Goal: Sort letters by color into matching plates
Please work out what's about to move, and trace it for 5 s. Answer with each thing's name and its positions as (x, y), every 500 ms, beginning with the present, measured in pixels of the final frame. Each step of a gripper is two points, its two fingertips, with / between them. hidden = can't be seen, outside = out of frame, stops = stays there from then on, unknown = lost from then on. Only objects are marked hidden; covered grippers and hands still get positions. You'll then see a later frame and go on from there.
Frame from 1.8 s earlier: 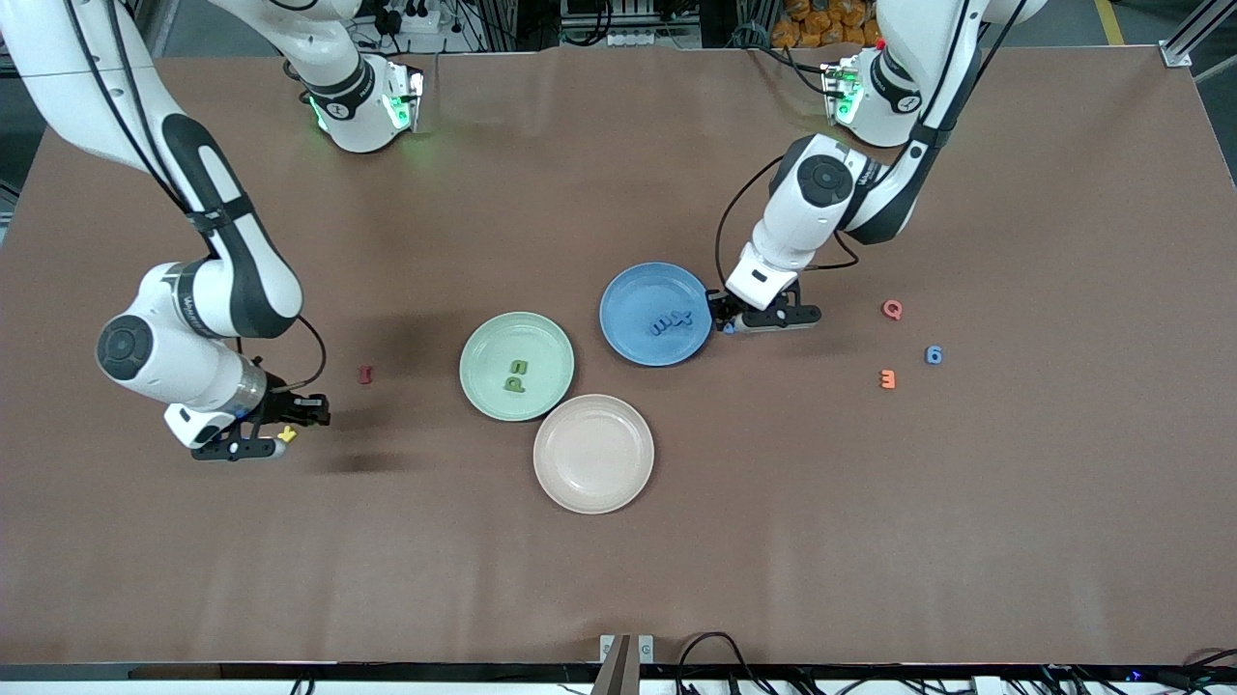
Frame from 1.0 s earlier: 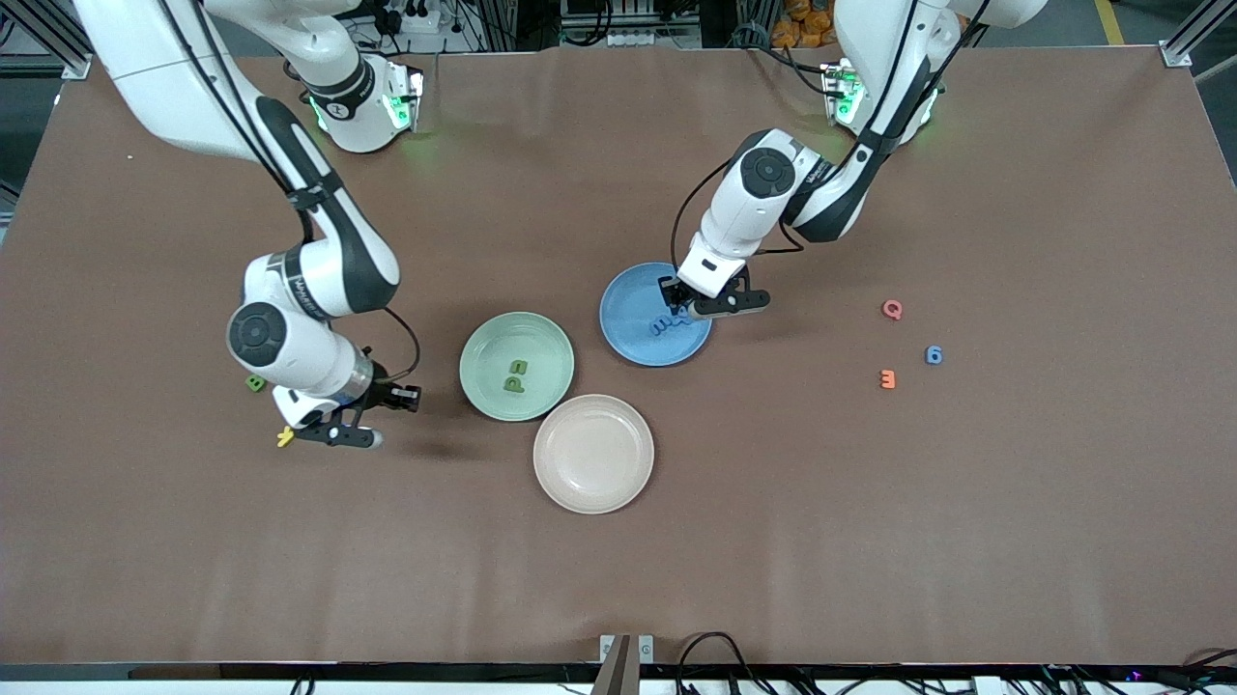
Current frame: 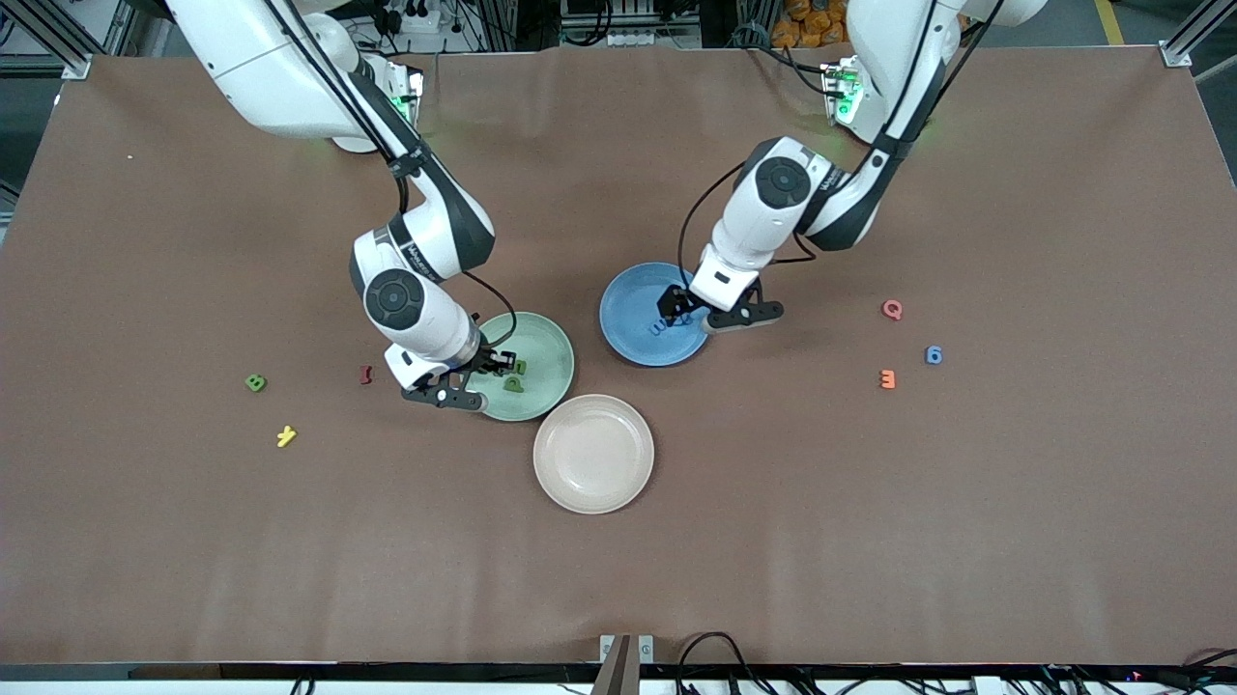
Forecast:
robot's left gripper: (668, 322)/(714, 314) (718, 336)/(765, 331) (778, 348)/(826, 348) (831, 355)/(879, 358) (870, 350)/(918, 356) (888, 346)/(937, 354) (900, 344)/(948, 354) (912, 346)/(959, 357) (913, 348)/(953, 357) (921, 350)/(949, 357) (928, 354)/(942, 357)
robot's right gripper: (483, 368)/(500, 371) (472, 366)/(508, 371) (432, 381)/(481, 386) (360, 404)/(410, 409) (293, 415)/(343, 414) (264, 424)/(312, 402) (226, 417)/(270, 387) (228, 406)/(270, 374) stops

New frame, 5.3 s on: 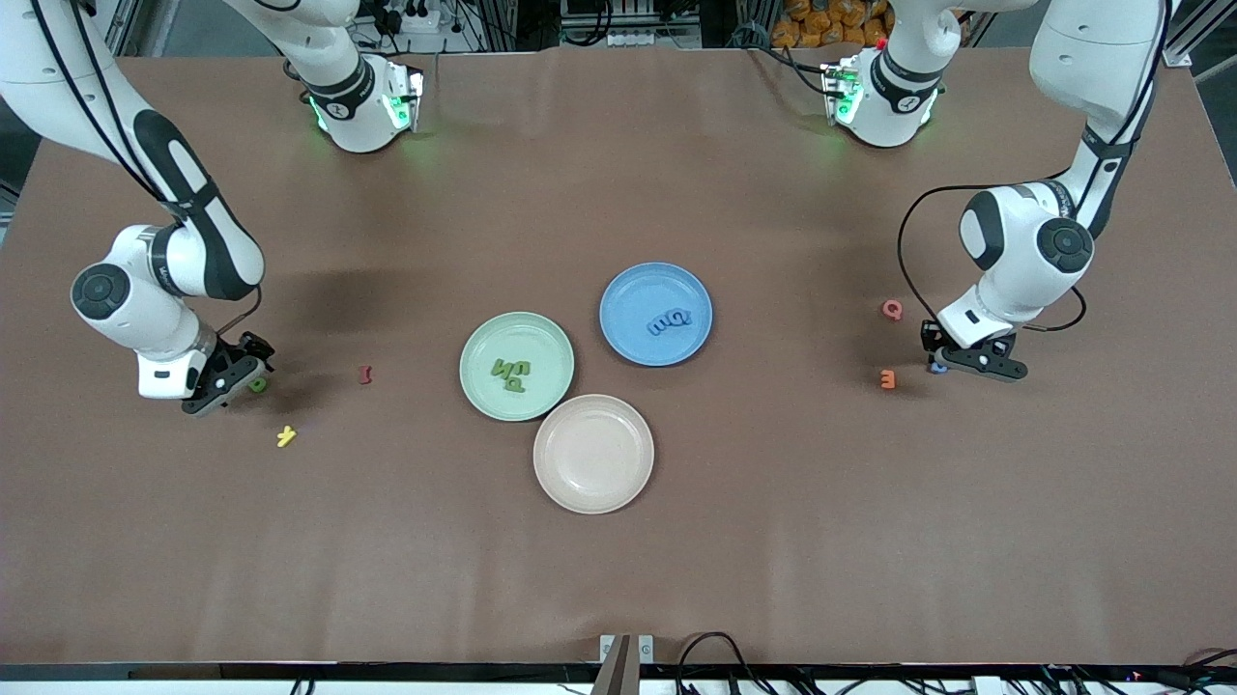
robot's left gripper: (932, 360)/(946, 364) (933, 370)/(947, 373) (920, 370)/(935, 374) (915, 372)/(929, 376) (901, 374)/(915, 378) (880, 372)/(894, 375) (856, 368)/(870, 370) (835, 365)/(850, 367) (808, 358)/(823, 359) (765, 344)/(779, 345) (731, 333)/(745, 334)

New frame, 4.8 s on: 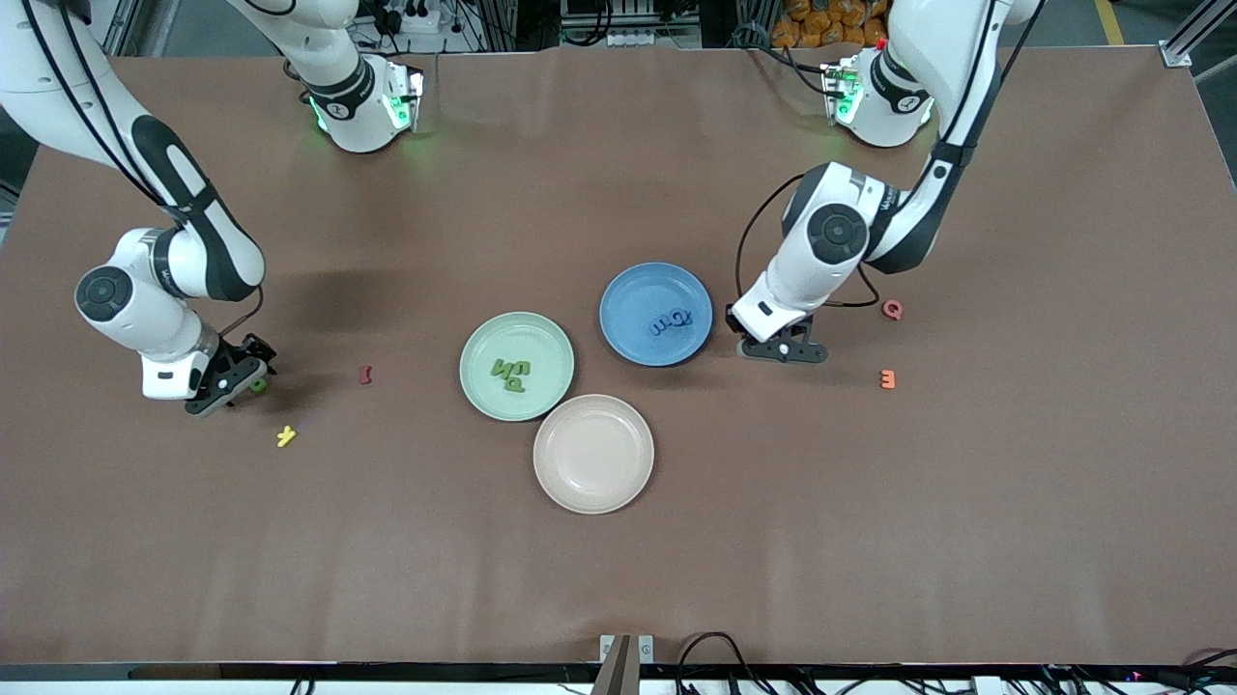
robot's left gripper: (744, 337)/(759, 339) (712, 323)/(726, 324) (681, 311)/(695, 311) (661, 309)/(675, 309) (661, 309)/(675, 309) (661, 309)/(675, 309) (654, 309)/(689, 307) (654, 316)/(702, 310) (653, 319)/(702, 312) (656, 325)/(706, 317) (666, 334)/(718, 325)

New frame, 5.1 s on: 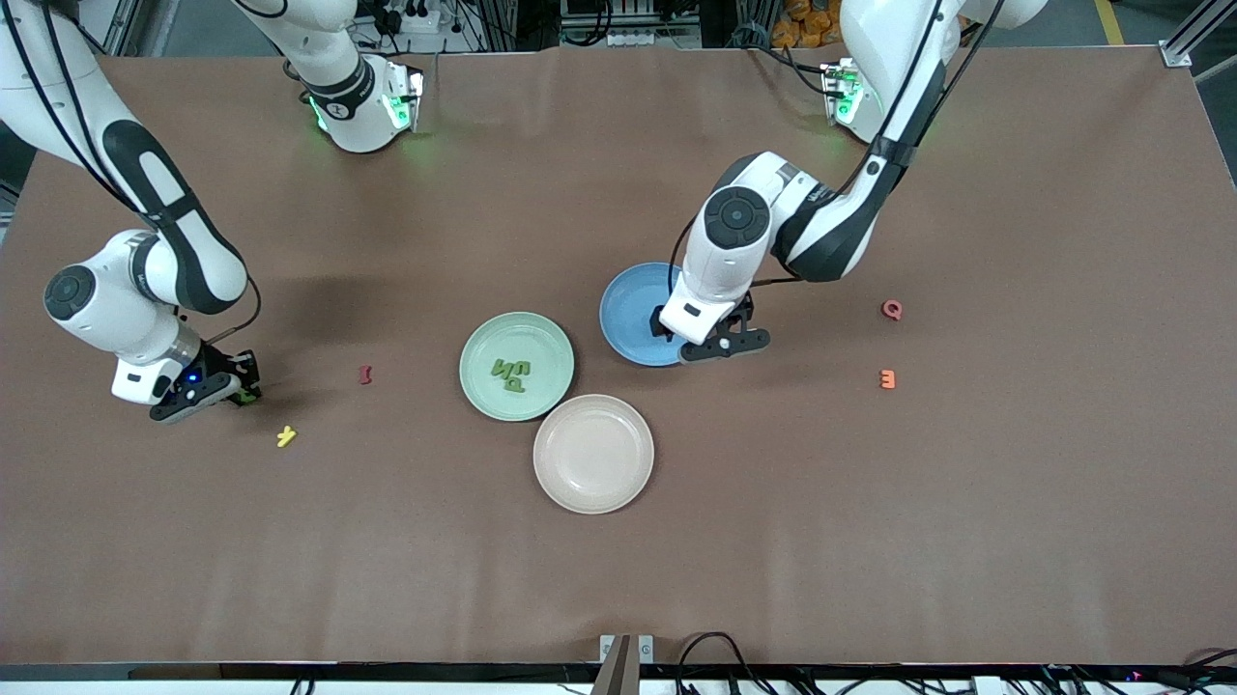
green letter B: (247, 394) (259, 396) hidden hidden hidden hidden hidden hidden hidden hidden (487, 384)
robot's left gripper: (668, 336)/(720, 326) (695, 346)/(748, 337) (742, 359)/(798, 352) (816, 381)/(876, 374) (856, 373)/(921, 373) (921, 367)/(991, 370) (978, 341)/(1050, 339) (1019, 328)/(1093, 322) (1037, 295)/(1115, 290) (1041, 277)/(1122, 273) (1038, 269)/(1122, 266)
robot's right gripper: (242, 400)/(256, 393) (256, 401)/(271, 395) (267, 394)/(282, 390) (297, 395)/(312, 393) (321, 395)/(337, 394) (351, 394)/(366, 395) (385, 390)/(400, 392) (410, 390)/(425, 392) (444, 381)/(459, 384) (475, 369)/(490, 372) (472, 365)/(505, 372)

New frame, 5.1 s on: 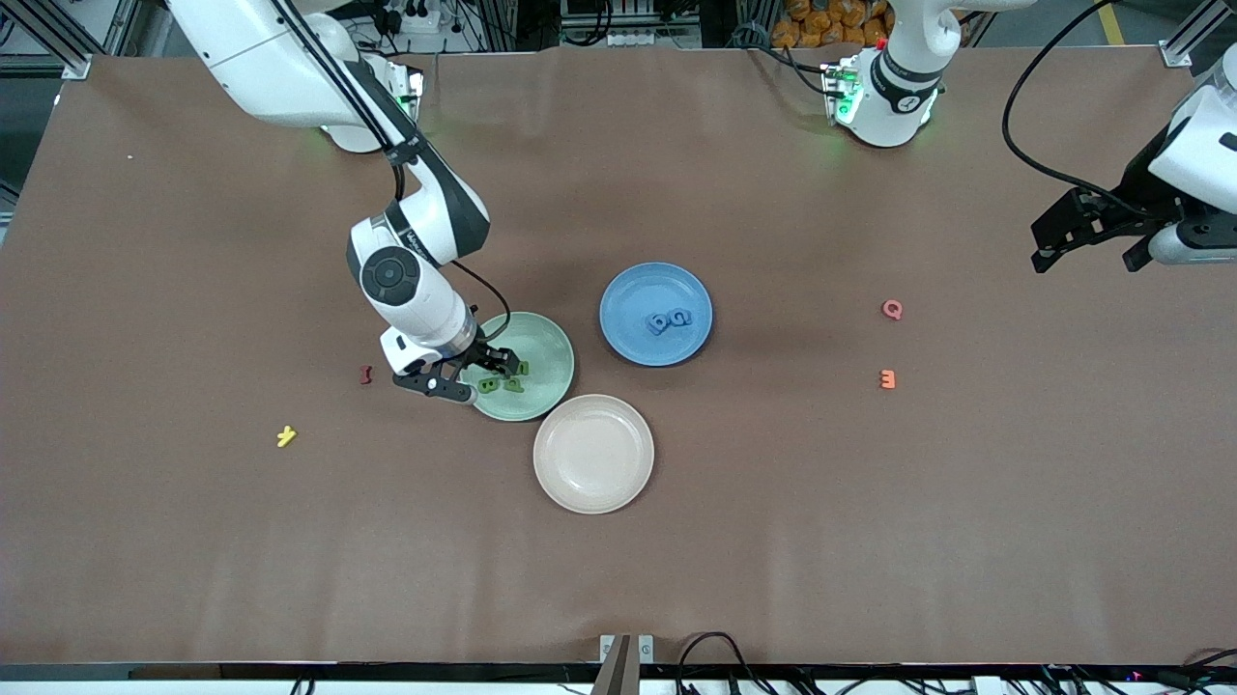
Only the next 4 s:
robot's right gripper: (469, 364)/(507, 373) (437, 378)/(485, 389) (352, 411)/(403, 416) (286, 421)/(338, 423) (220, 416)/(276, 416) (165, 405)/(226, 408) (106, 371)/(174, 375) (55, 317)/(130, 322) (22, 285)/(101, 295)

